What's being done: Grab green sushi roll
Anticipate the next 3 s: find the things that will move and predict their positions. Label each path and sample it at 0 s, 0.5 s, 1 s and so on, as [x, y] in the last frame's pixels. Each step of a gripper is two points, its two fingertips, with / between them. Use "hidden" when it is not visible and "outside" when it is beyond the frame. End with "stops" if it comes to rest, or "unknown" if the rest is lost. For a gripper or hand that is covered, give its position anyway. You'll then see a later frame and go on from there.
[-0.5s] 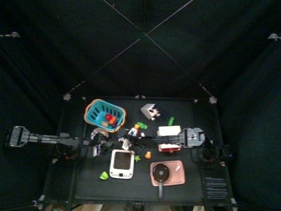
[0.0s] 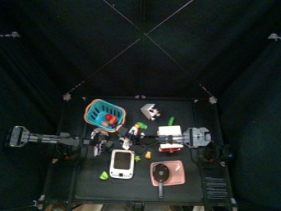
robot's left gripper: [114, 141]/[113, 151] [114, 144]/[114, 154] [111, 148]/[112, 157] [107, 145]/[111, 153] [106, 147]/[111, 155] stops
robot's right gripper: [118, 142]/[122, 134] [128, 145]/[131, 136] [131, 147]/[135, 139] stops

